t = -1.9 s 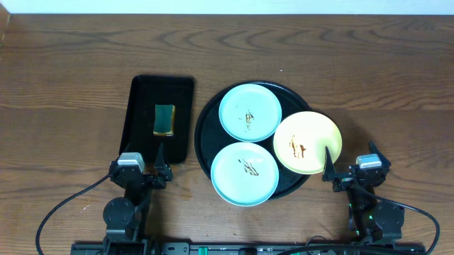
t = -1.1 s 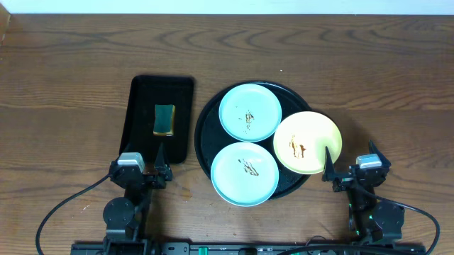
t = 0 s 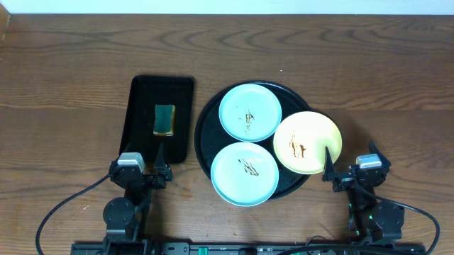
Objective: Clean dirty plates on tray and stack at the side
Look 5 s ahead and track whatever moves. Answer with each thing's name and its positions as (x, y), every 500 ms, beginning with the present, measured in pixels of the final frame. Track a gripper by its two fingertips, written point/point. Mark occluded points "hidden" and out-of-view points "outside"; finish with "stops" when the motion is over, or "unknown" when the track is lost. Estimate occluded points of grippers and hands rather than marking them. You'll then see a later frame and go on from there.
robot's left gripper: (136, 139)/(167, 142) (136, 139)/(167, 142) (137, 140)/(167, 142) (142, 143)/(171, 143) (145, 129)/(175, 128) (144, 113)/(174, 112) (152, 95)/(178, 94) (157, 107)/(180, 107) (159, 108)/(178, 108) stops
robot's right gripper: (327, 148)/(367, 142) (327, 148)/(367, 142) (328, 148)/(367, 142) (330, 148)/(367, 147) (329, 136)/(366, 138) (326, 127)/(362, 128) stops

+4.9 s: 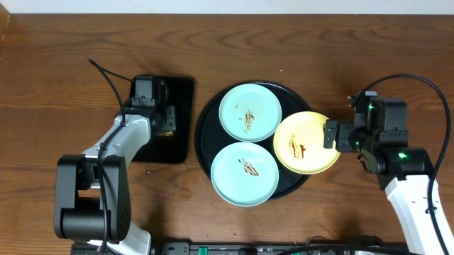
green and yellow sponge: (164, 120) (164, 120) (165, 120) (165, 122) (166, 119) (166, 118) (166, 118) (166, 118) (166, 117) (161, 93) (162, 101)
robot's left gripper: (160, 108)/(177, 108) (166, 108)/(178, 109) (171, 110)/(172, 110) (169, 110)/(170, 110) (169, 106)/(170, 106) (169, 106)/(171, 106) (169, 106)/(171, 106) (169, 106)/(171, 106) (169, 105)/(171, 105) (163, 81)/(164, 81) (162, 84)/(164, 84)
robot's right gripper: (325, 127)/(362, 127) (325, 127)/(362, 127) (325, 127)/(362, 127) (338, 125)/(375, 129) (338, 135)/(358, 139) (327, 145)/(340, 148) (329, 145)/(336, 147) (332, 145)/(332, 146) stops

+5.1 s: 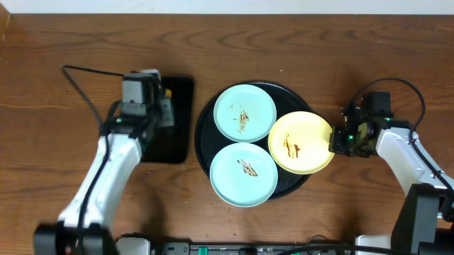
green and yellow sponge: (163, 104) (171, 116) (227, 111) (284, 132) (292, 139) (289, 140) (286, 142) (285, 130) (285, 135) (278, 134) (259, 127)
robot's left gripper: (165, 92)/(166, 92) (176, 112)/(177, 112) (230, 96)/(231, 96) (298, 123)/(299, 124) (314, 149)/(315, 150) (303, 139)/(304, 139) (296, 136)/(297, 137) (293, 114)/(294, 114) (295, 134)/(296, 135) (284, 123)/(285, 124) (269, 117)/(270, 118)

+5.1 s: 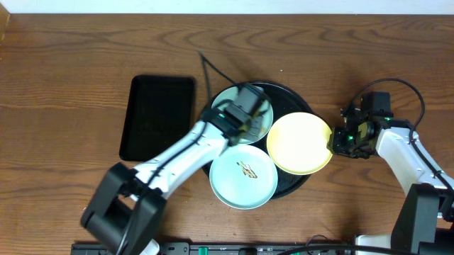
green and yellow sponge: (254, 125) (199, 110) (197, 111) (196, 111) (196, 111) (196, 111) (196, 111) (196, 111) (196, 111) (198, 113) (206, 121)
yellow plate: (300, 143) (300, 143) (301, 143) (304, 136) (310, 118) (303, 112) (302, 109) (324, 113) (351, 118) (372, 122) (372, 122)
robot's left gripper: (258, 116)/(259, 116) (206, 95)/(207, 95) (200, 96)/(201, 96) (200, 97)/(201, 97) (200, 97)/(201, 97) (200, 97)/(201, 97) (200, 97)/(201, 97) (200, 97)/(201, 97) (200, 97)/(201, 97) (200, 97)/(201, 97) (209, 102)/(211, 102)
robot's right gripper: (329, 146)/(335, 148) (325, 146)/(333, 148) (330, 147)/(330, 147) (342, 131)/(342, 131) (351, 108)/(351, 108) (326, 103)/(326, 103) (329, 99)/(329, 99) (372, 103)/(372, 103) (411, 130)/(411, 130) (380, 122)/(392, 129) (295, 148)/(307, 148)

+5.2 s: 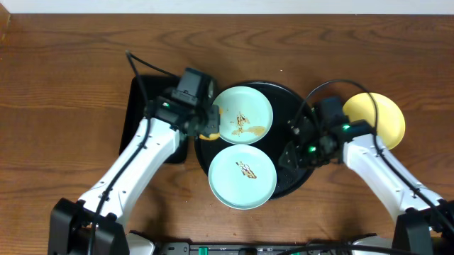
green and yellow sponge: (210, 124) (233, 146) (249, 159) (259, 169) (262, 179) (254, 175) (246, 168) (254, 173) (245, 168) (235, 156) (223, 147)
light blue plate: (243, 177) (245, 177) (249, 179) (252, 181) (252, 181) (252, 181) (252, 181) (252, 181) (252, 181) (252, 180) (259, 175)
robot's left gripper: (218, 112)/(220, 112) (247, 137)/(249, 138) (260, 151)/(262, 152) (274, 163)/(275, 164) (276, 176)/(277, 177) (271, 174)/(273, 174) (248, 158)/(249, 158) (269, 175)/(270, 175) (255, 159)/(256, 159) (243, 151)/(244, 151) (225, 133)/(226, 133)
robot's right gripper: (281, 161)/(291, 161) (274, 180)/(279, 179) (282, 177)/(282, 177) stops

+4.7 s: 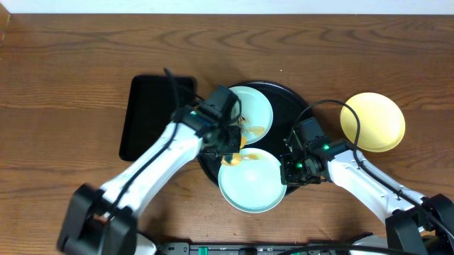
green and yellow sponge: (233, 151) (217, 145) (200, 138) (200, 138) (200, 138) (200, 137) (200, 137) (200, 137) (200, 137) (200, 137) (201, 133)
light blue plate: (253, 180) (264, 172) (275, 164) (285, 154) (301, 128) (314, 106) (319, 95) (362, 91) (379, 110) (372, 117) (373, 118)
robot's left gripper: (243, 142)/(244, 142) (212, 128)/(214, 128) (207, 127)/(208, 126) (207, 126)/(208, 126) (207, 126)/(208, 125) (207, 125)/(208, 125) (207, 125)/(208, 125) (207, 125)/(209, 125) (207, 125)/(209, 125) stops
robot's right gripper: (283, 179)/(283, 179) (288, 177)/(288, 177) (306, 156)/(306, 156) (314, 156)/(314, 156) (330, 112)/(330, 112) (332, 89)/(332, 89) (338, 83)/(338, 83) (400, 94)/(400, 94) (414, 117)/(414, 117) (383, 103)/(395, 109) (295, 97)/(309, 98)

